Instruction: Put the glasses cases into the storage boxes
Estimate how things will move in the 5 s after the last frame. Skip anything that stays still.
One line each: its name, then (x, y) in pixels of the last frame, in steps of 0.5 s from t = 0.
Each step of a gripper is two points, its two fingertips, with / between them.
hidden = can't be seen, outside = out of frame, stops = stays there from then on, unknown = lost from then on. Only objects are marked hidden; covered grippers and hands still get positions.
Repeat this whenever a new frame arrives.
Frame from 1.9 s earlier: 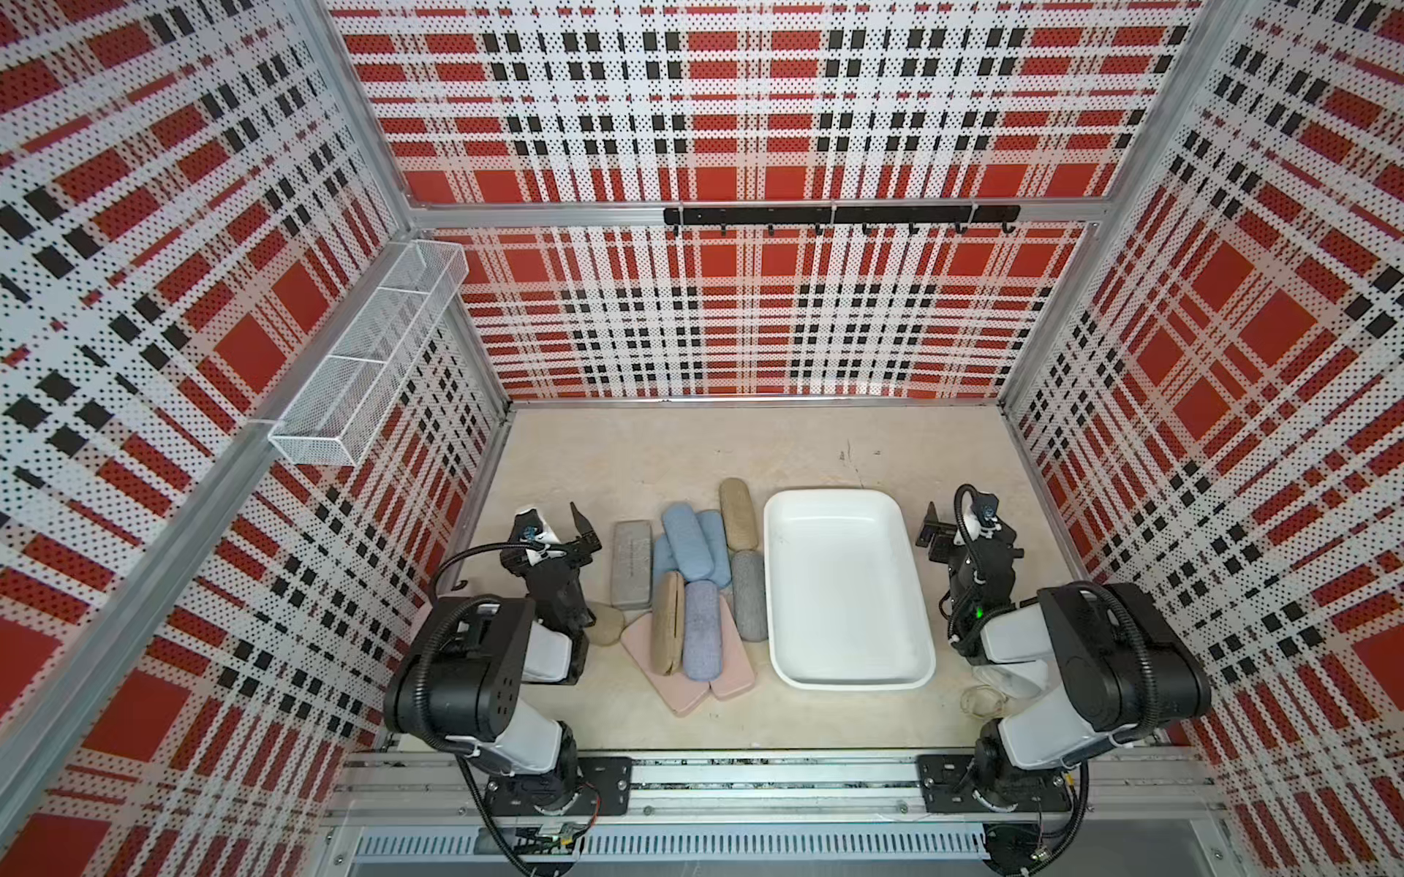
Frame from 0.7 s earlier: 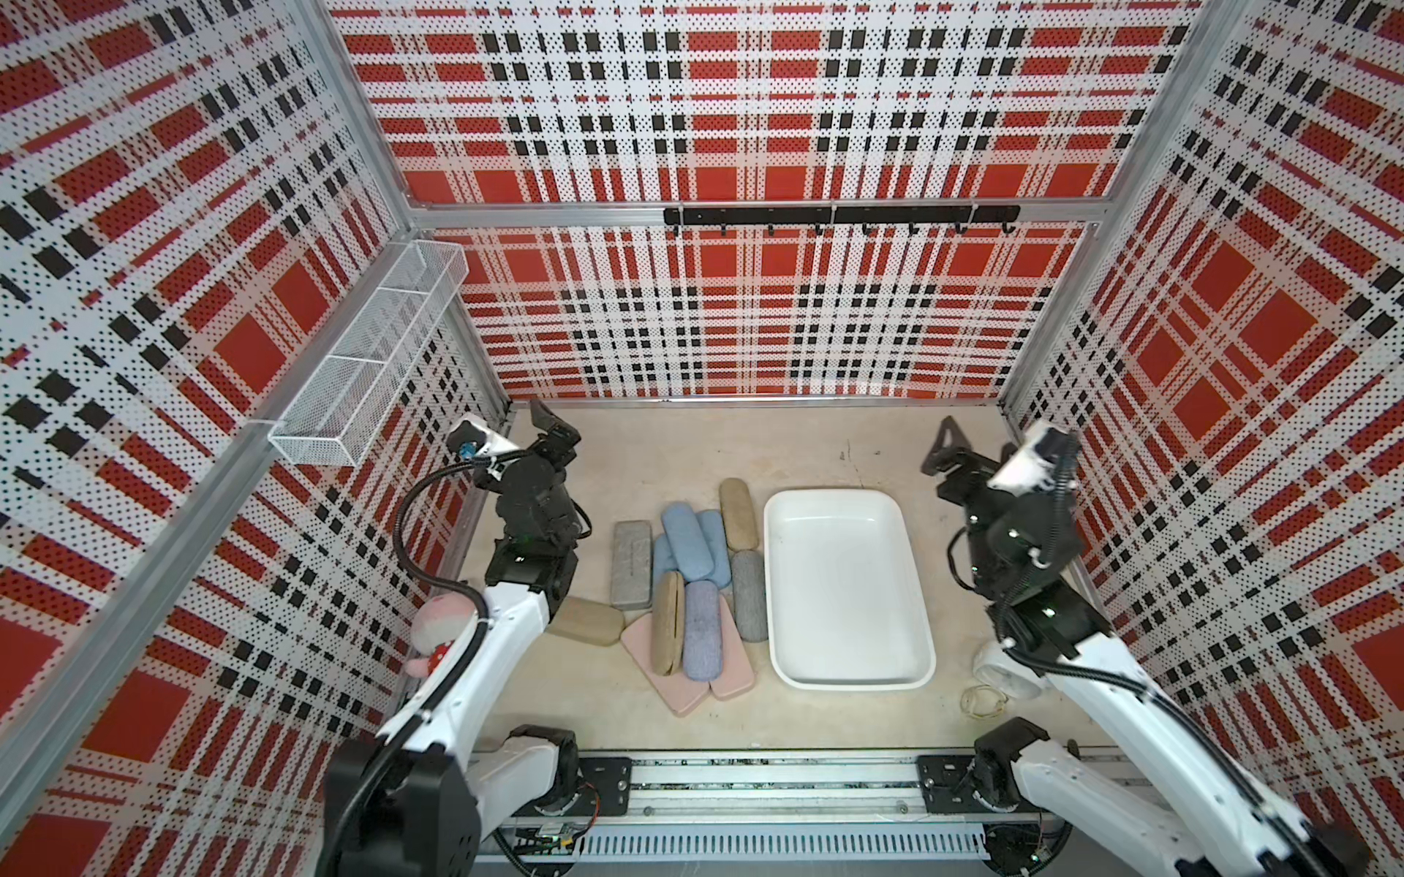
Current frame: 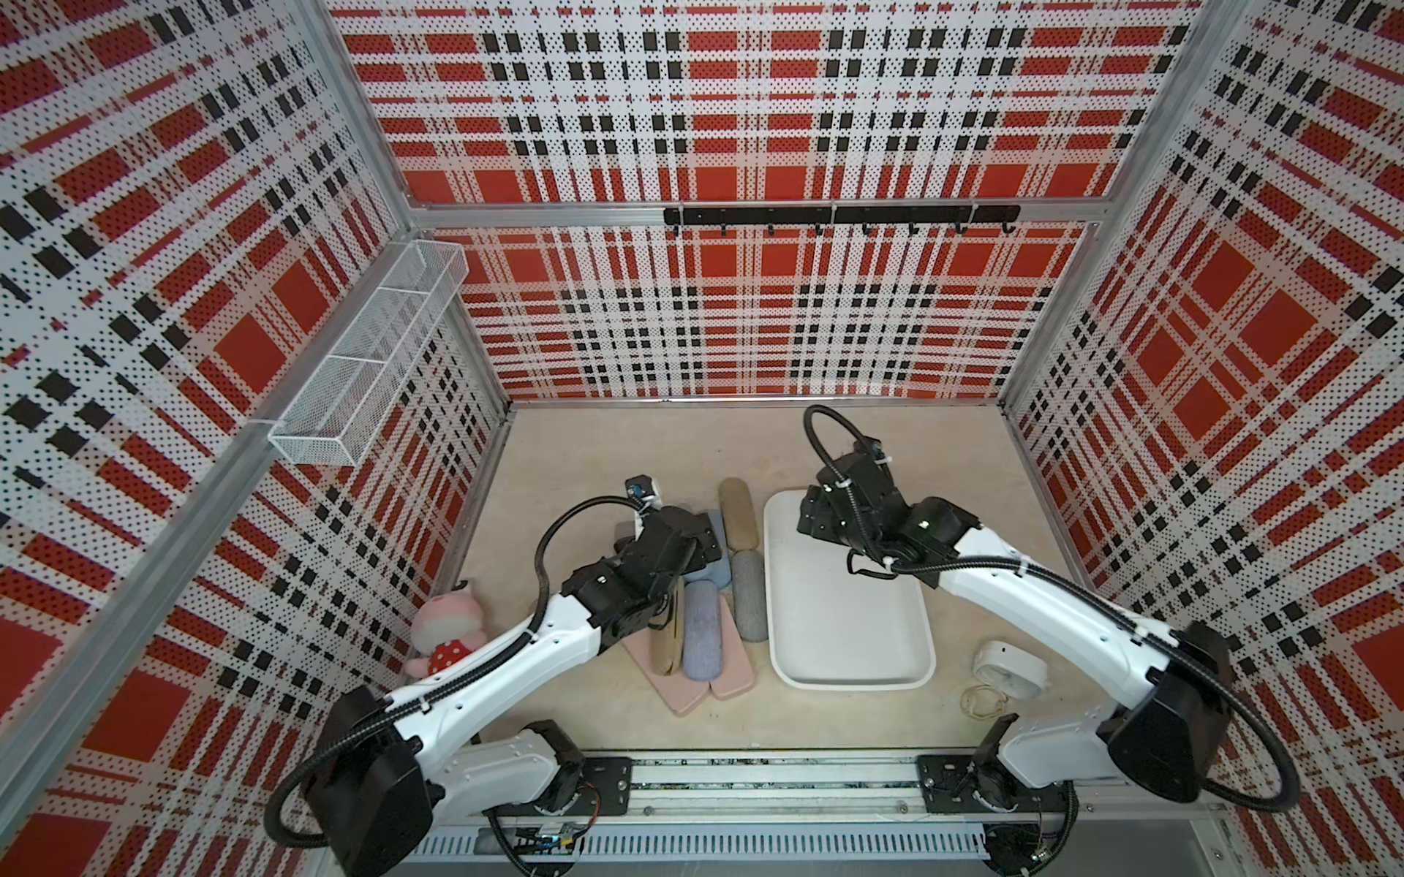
blue glasses case: (687, 539) (687, 539) (687, 539) (687, 539) (687, 539) (690, 539) (770, 522) (797, 535) (805, 553) stops
robot's left gripper: (652, 537)/(707, 519) (634, 513)/(682, 490) (672, 520)/(720, 504) (664, 530)/(706, 513) (667, 537)/(700, 523) (668, 535)/(699, 523) (741, 492)/(774, 484) (805, 541)/(839, 538) (788, 544)/(821, 539) (784, 543)/(815, 538) (777, 540)/(818, 533)
robot's right gripper: (804, 506)/(847, 518) (752, 527)/(792, 532) (786, 537)/(826, 543) (799, 538)/(838, 545) (802, 538)/(836, 544) (810, 536)/(842, 543) (837, 523)/(869, 533) (873, 532)/(905, 545) stops

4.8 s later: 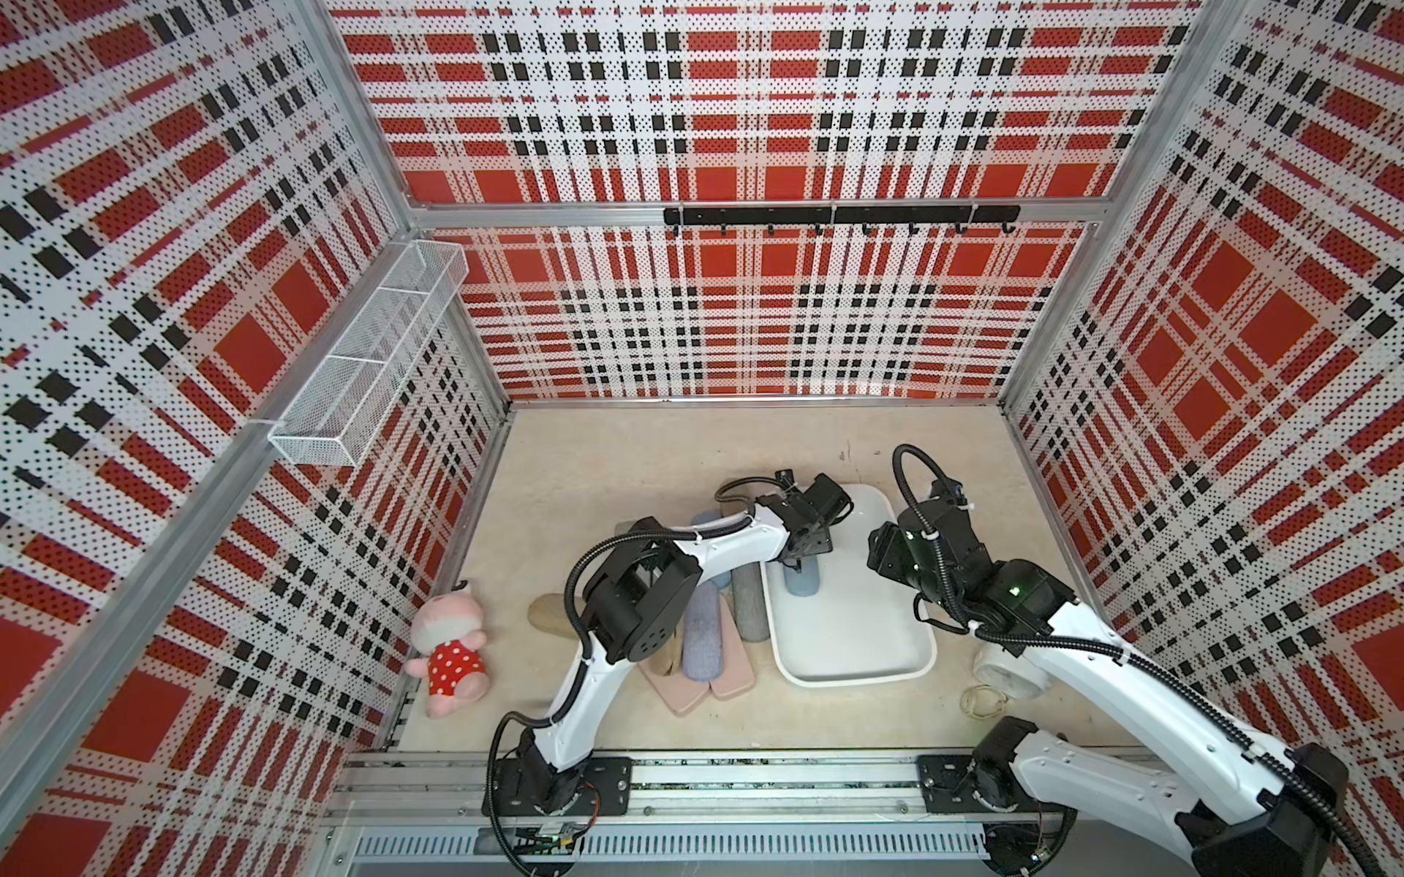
robot's left gripper: (778, 541)/(815, 535) (781, 533)/(824, 525) (704, 502)/(751, 488) (610, 538)/(649, 516) (574, 560)/(611, 532) (580, 554)/(617, 527) (584, 557)/(622, 529) stops
robot's right gripper: (872, 537)/(903, 551) (867, 527)/(902, 542) (832, 527)/(867, 538) (711, 549)/(742, 549) (680, 579)/(710, 575) (669, 607)/(711, 599) (672, 608)/(717, 601) (689, 624)/(734, 615) (668, 629)/(719, 618) (679, 636)/(727, 624) (683, 633)/(724, 623)

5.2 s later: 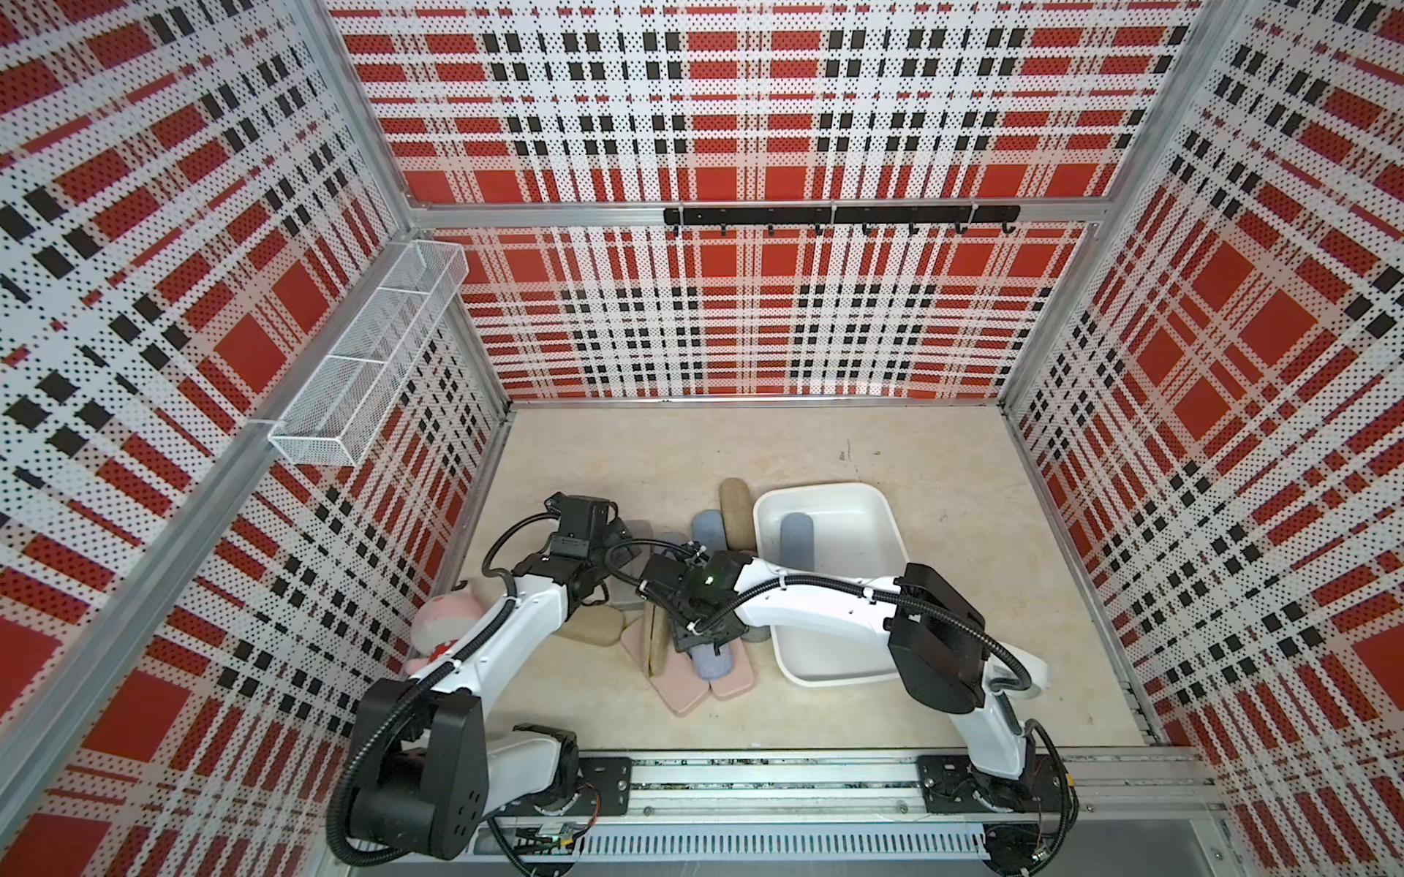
purple glasses case: (704, 629) (709, 616) (753, 590) (798, 564) (832, 544) stops
tan glasses case: (656, 625) (656, 625) (666, 626) (676, 628) stops
robot's left gripper: (588, 565)/(628, 538) (598, 563)/(637, 538) (644, 568)/(685, 550) (676, 566)/(717, 546) (646, 595)/(697, 576) (650, 619)/(704, 606) (656, 627)/(710, 616) (661, 623)/(712, 614) stops
robot's right gripper: (684, 634)/(721, 625) (689, 613)/(724, 605) (810, 546)/(845, 549) (829, 540)/(863, 544) (815, 533)/(846, 533) (799, 537)/(833, 536) (799, 534)/(842, 534) (860, 557)/(904, 563) (885, 577)/(926, 588) (891, 631)/(929, 642) (880, 634)/(927, 647)

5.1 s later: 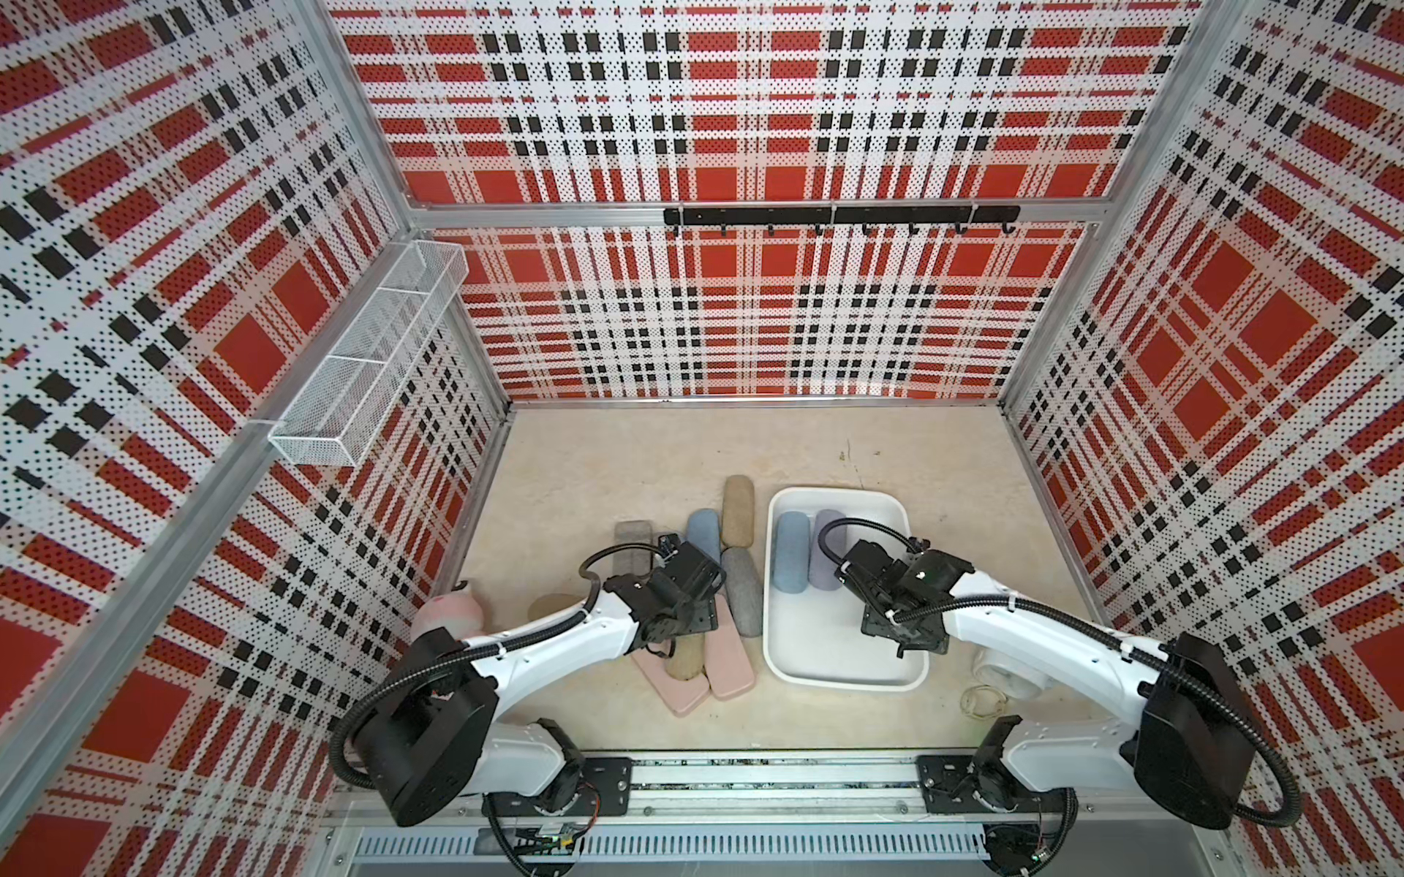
tan glasses case: (684, 629) (687, 628) (694, 618) (722, 583) (844, 565) (876, 561) (872, 553) (876, 556) (877, 557) hidden (877, 557)
robot's left gripper: (669, 614)/(708, 607) (672, 611)/(707, 606) (675, 607)/(709, 603) (698, 577)/(733, 572) (836, 536)/(872, 537) (866, 541)/(900, 542) (859, 538)/(891, 535) (855, 538)/(897, 534) (836, 519)/(881, 513) (636, 537)/(681, 514) (574, 571)/(619, 539)
robot's right gripper: (882, 619)/(926, 633) (905, 627)/(947, 638) (915, 622)/(957, 633) (910, 597)/(954, 610) (916, 534)/(961, 556) (915, 551)/(960, 573) (908, 552)/(952, 574) (910, 555)/(953, 577) (879, 557)/(922, 572) (746, 532)/(796, 534) (688, 530)/(726, 528)

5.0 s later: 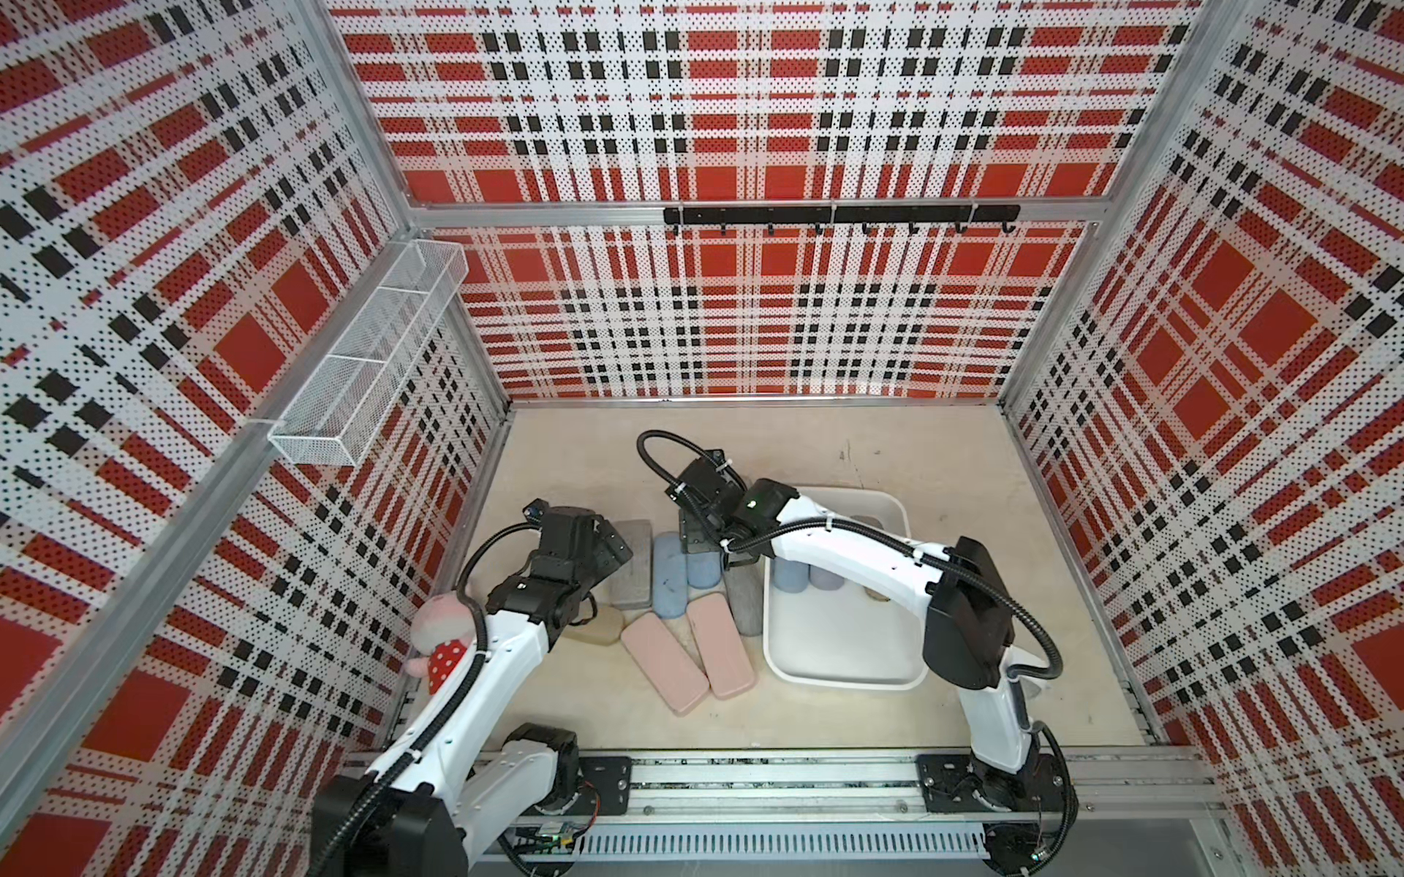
tan glasses case: (739, 511) (739, 511) (739, 511) (739, 511) (739, 511) (733, 504) (779, 544) (862, 629) (873, 640) (880, 638) (884, 636)
robot's left gripper: (574, 571)/(619, 538) (594, 572)/(637, 546) (598, 577)/(643, 552) (595, 578)/(642, 553) (594, 579)/(641, 554) (595, 572)/(641, 547) (612, 552)/(658, 529) (640, 558)/(687, 540) (655, 569)/(700, 553) stops
robot's right gripper: (688, 530)/(726, 528) (720, 501)/(754, 503) (716, 506)/(750, 507) (719, 514)/(753, 517) (723, 517)/(751, 520) (711, 510)/(741, 511) (754, 539)/(790, 540) (841, 633)/(877, 638) (853, 645)/(890, 651) (859, 645)/(895, 647) (857, 643)/(903, 643)

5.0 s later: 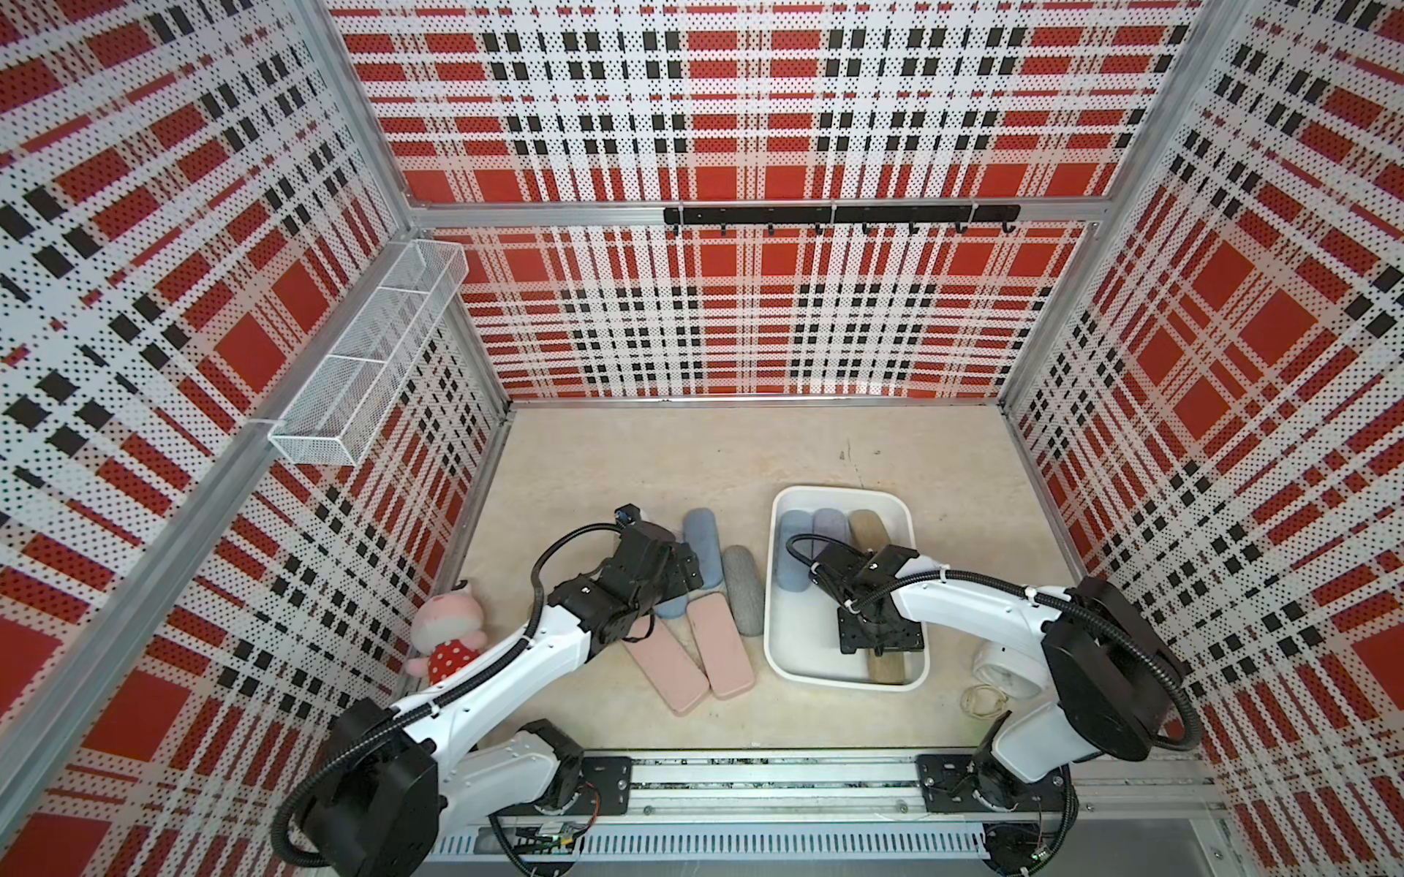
tan glasses case: (577, 618) (577, 618) (577, 618) (577, 618) (577, 618) (577, 618) (580, 619) (584, 620) (618, 603) (678, 575) (739, 547)
robot's left gripper: (650, 577)/(696, 560) (645, 579)/(692, 562) (638, 581)/(685, 561) (623, 594)/(670, 572) (586, 587)/(632, 552) (541, 631)/(575, 580) (552, 636)/(582, 592) (562, 625)/(591, 590) (564, 621)/(591, 593) (568, 591)/(596, 567) (694, 509)/(729, 496)
robot's right gripper: (857, 643)/(902, 643) (864, 630)/(906, 629) (856, 628)/(900, 624) (812, 563)/(874, 572) (788, 554)/(835, 563) (776, 568)/(820, 572) (776, 569)/(816, 574) (781, 569)/(817, 572) (785, 566)/(820, 569) (793, 562)/(830, 566) (858, 541)/(895, 555)

